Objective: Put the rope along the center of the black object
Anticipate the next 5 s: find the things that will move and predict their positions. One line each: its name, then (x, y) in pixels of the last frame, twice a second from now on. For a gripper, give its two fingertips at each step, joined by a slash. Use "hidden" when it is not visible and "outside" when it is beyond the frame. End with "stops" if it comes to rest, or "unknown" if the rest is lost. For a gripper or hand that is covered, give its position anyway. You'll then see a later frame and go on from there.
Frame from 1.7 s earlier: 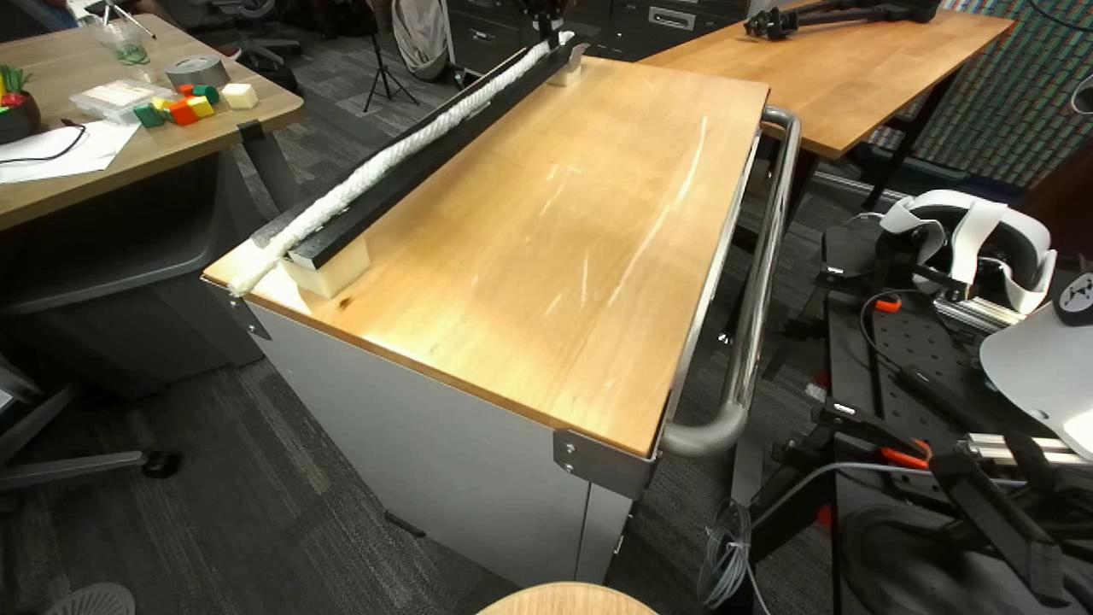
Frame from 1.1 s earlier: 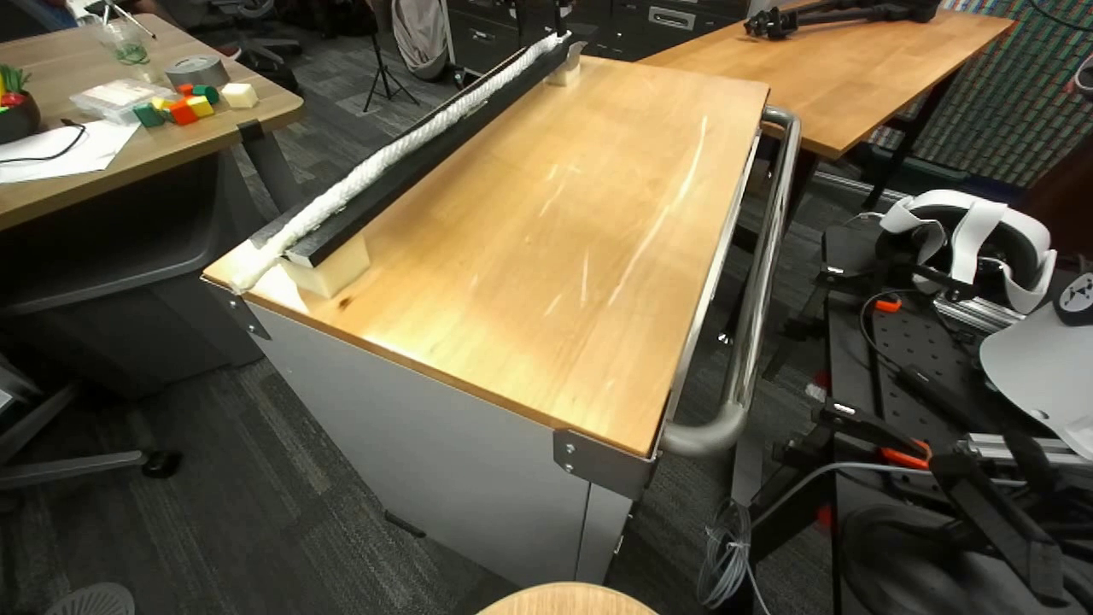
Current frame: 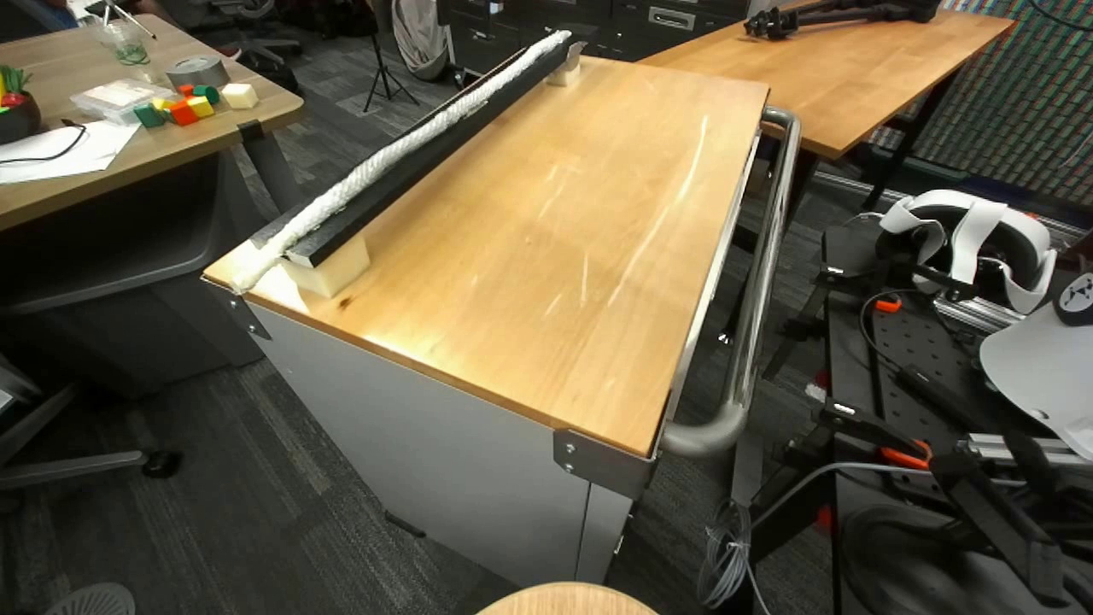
gripper: (490, 36)/(447, 27) (464, 80)/(451, 79) (447, 70)/(446, 70) (465, 109)/(464, 109) (473, 135)/(472, 135) (470, 117)/(469, 117) (447, 112)/(446, 112) (450, 117)/(449, 117) stops

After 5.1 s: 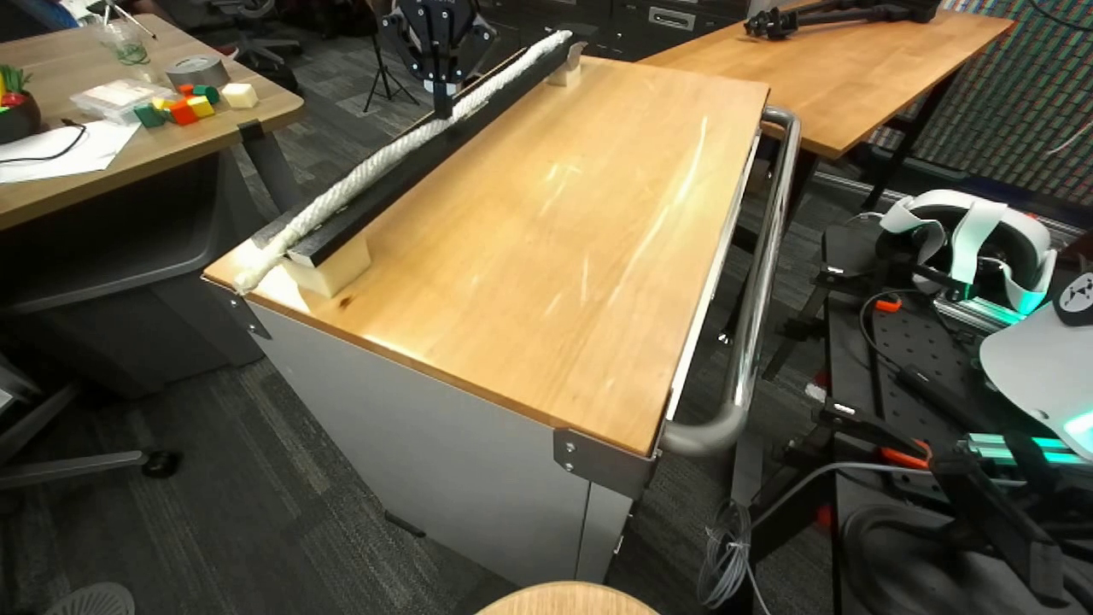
gripper: (447, 119)/(446, 119) (434, 104)/(427, 102) (421, 83)/(420, 83) (443, 97)/(413, 89) (441, 109)/(390, 95) (386, 116)/(383, 115) (371, 147)/(370, 147) (364, 171)/(363, 171) stops

